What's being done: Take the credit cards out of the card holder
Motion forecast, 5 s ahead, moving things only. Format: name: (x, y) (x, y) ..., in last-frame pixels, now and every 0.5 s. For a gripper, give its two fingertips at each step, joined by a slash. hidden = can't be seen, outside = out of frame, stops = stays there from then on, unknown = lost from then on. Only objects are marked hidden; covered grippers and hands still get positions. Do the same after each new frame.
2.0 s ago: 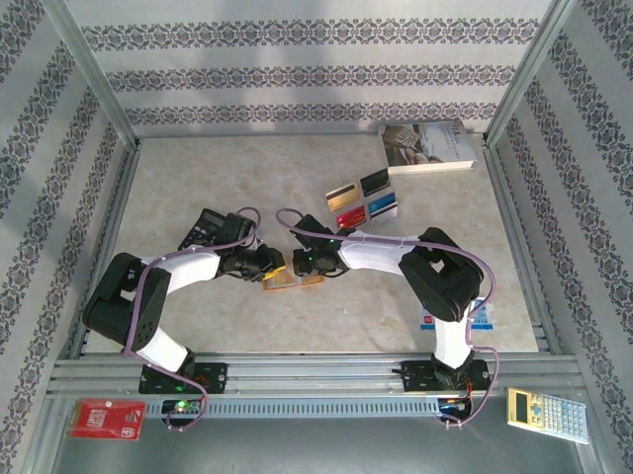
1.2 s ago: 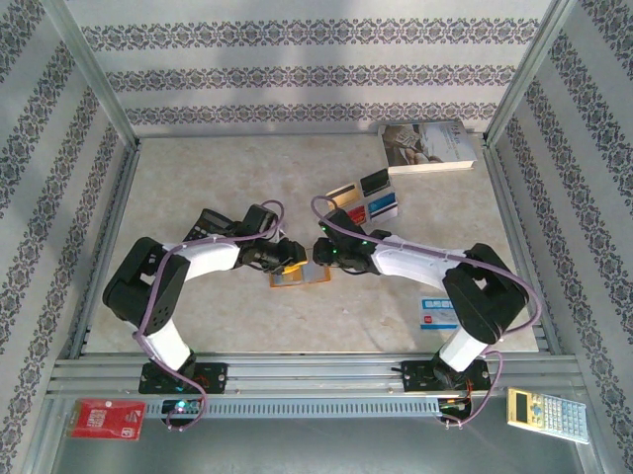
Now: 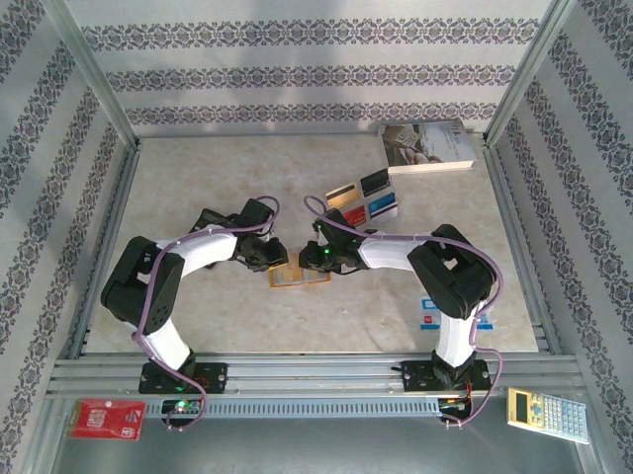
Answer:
gold credit card: (293, 266) (294, 265) (295, 264) (296, 263) (298, 263) (300, 263) (302, 263) (304, 262) (307, 261) (312, 252) (316, 229)
robot's left gripper: (281, 264)/(286, 262) (283, 263)/(287, 262) (283, 263)/(286, 262) (283, 263)/(285, 263) (280, 263)/(287, 261) (275, 264)/(282, 262) (282, 265)/(288, 263) (283, 267)/(289, 265) (283, 267)/(288, 266) (282, 264)/(288, 262) (276, 233)/(298, 225)
robot's right gripper: (300, 263)/(304, 265) (299, 260)/(303, 261) (299, 262)/(303, 263) (298, 263)/(300, 263) (300, 262)/(300, 262) (309, 261)/(309, 261) (309, 261)/(309, 261) (311, 256)/(311, 256) (298, 259)/(304, 260) (314, 250)/(314, 250) (326, 218)/(327, 218)

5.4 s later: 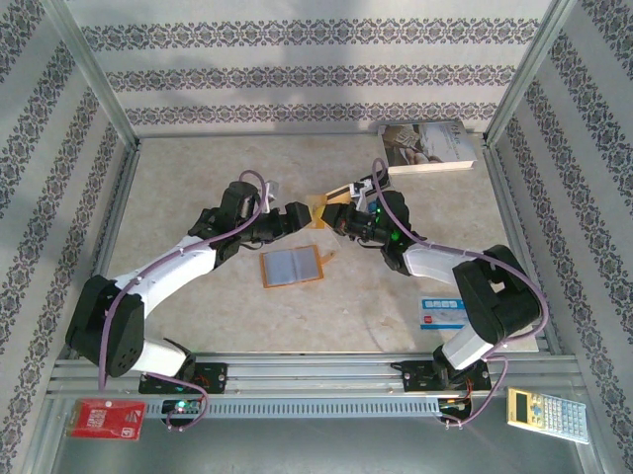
gold credit card: (318, 211) (315, 206) (315, 207) (316, 207) (339, 196) (350, 189) (347, 194) (345, 196) stops
robot's left gripper: (293, 226)/(313, 217) (311, 219)/(316, 215) (313, 218)/(313, 218) (308, 221)/(308, 221) (333, 205)/(333, 205) (341, 196)/(341, 196) (336, 192)/(336, 192) (336, 195)/(337, 198) (334, 191)/(338, 198) (286, 180)/(307, 193) (217, 226)/(251, 224)
robot's right gripper: (316, 212)/(316, 212) (314, 207)/(314, 207) (316, 208)/(317, 211) (342, 206)/(355, 214) (383, 207)/(408, 218) (387, 213)/(413, 225) (385, 213)/(412, 226) (386, 213)/(413, 226) (387, 213)/(412, 226) (365, 222)/(391, 230) (301, 250)/(327, 247)

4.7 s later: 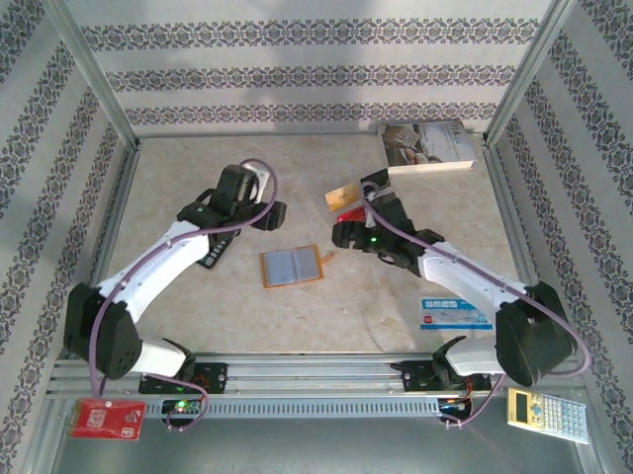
robot's left gripper: (253, 201)/(281, 209) (199, 233)/(234, 225) (191, 239)/(223, 225) (193, 239)/(225, 225) (194, 239)/(226, 225) (207, 244)/(236, 231) (217, 248)/(244, 236) (232, 250)/(249, 241) (258, 256)/(265, 251) (278, 263)/(281, 261) (289, 263)/(289, 263)
robot's right gripper: (336, 233)/(363, 235) (282, 258)/(307, 252) (272, 262)/(296, 256) (269, 267)/(295, 260) (270, 267)/(294, 260) (275, 264)/(292, 260) (278, 262)/(293, 259) (282, 261)/(292, 259) (289, 261)/(300, 259) stops

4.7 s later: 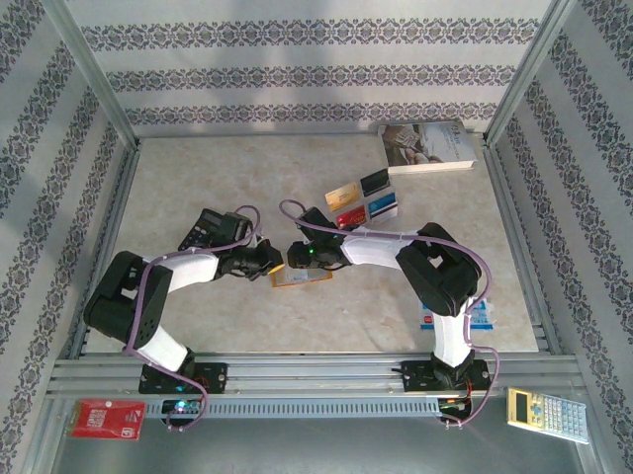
robot's left gripper: (285, 263)/(286, 262) (288, 265)/(288, 265) (285, 264)/(285, 264) (279, 253)/(287, 247) (279, 256)/(288, 251) (281, 263)/(285, 261) stops
robot's right gripper: (292, 260)/(301, 259) (293, 259)/(302, 259) (307, 254)/(320, 253) (321, 236)/(333, 237) (302, 248)/(310, 250) (301, 254)/(305, 255) (301, 259)/(304, 260) (299, 263)/(302, 264) (299, 264)/(301, 264) (306, 260)/(306, 260) (305, 262)/(307, 263)

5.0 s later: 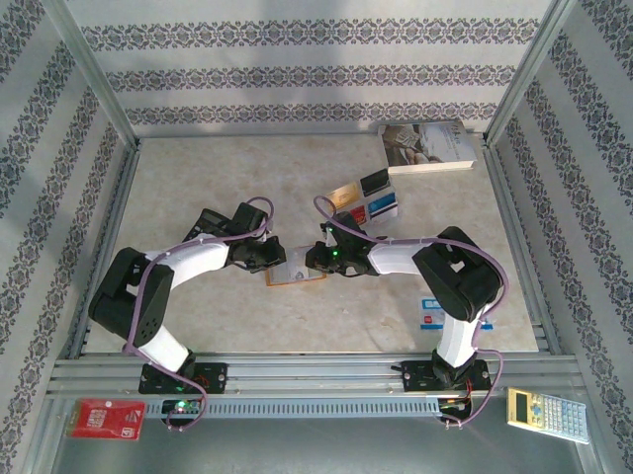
white patterned credit card: (298, 265) (296, 264) (304, 259) (313, 241) (321, 215) (329, 188) (328, 185) (340, 187) (367, 187) (383, 195) (386, 209)
robot's left gripper: (284, 261)/(286, 260) (283, 266)/(284, 266) (283, 266)/(284, 266) (282, 264)/(285, 262) (290, 209)/(301, 202) (316, 200)/(324, 196) (324, 193)/(324, 193) (327, 190)/(327, 190) (361, 196)/(361, 196) (381, 203)/(381, 203) (381, 211)/(381, 211)
robot's right gripper: (305, 262)/(307, 263) (294, 259)/(298, 261) (298, 258)/(299, 258) (314, 243)/(314, 243) (330, 205)/(330, 205) (332, 189)/(332, 190) (333, 188)/(333, 188) (355, 191)/(360, 201) (398, 215)/(414, 232) (414, 229)/(435, 248) (415, 230)/(435, 248)

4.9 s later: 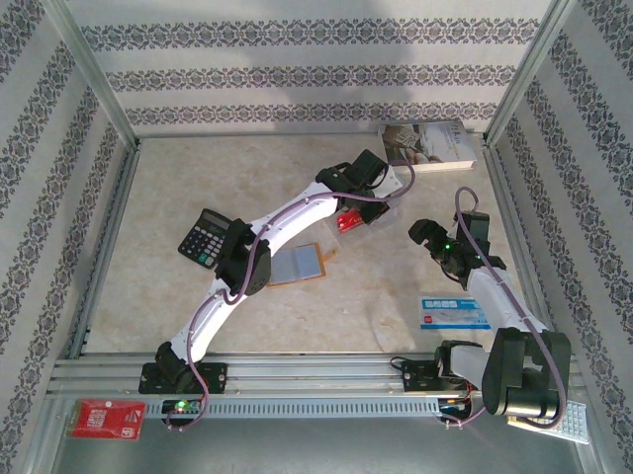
robot's left gripper: (382, 209)/(382, 209) (380, 213)/(380, 213) (382, 209)/(382, 210) (379, 211)/(382, 214) (373, 187)/(380, 194) (296, 201)/(317, 211) (221, 224)/(257, 223) (196, 238)/(229, 227) (200, 238)/(232, 226) (219, 238)/(244, 229) (255, 252)/(262, 248)
robot's right gripper: (415, 229)/(435, 248) (415, 230)/(435, 248) (414, 229)/(433, 248) (414, 229)/(434, 248) (410, 231)/(429, 248) (359, 244)/(385, 251) (298, 258)/(330, 254) (272, 263)/(298, 257) (275, 270)/(300, 262) (283, 266)/(299, 262) (292, 263)/(302, 262)

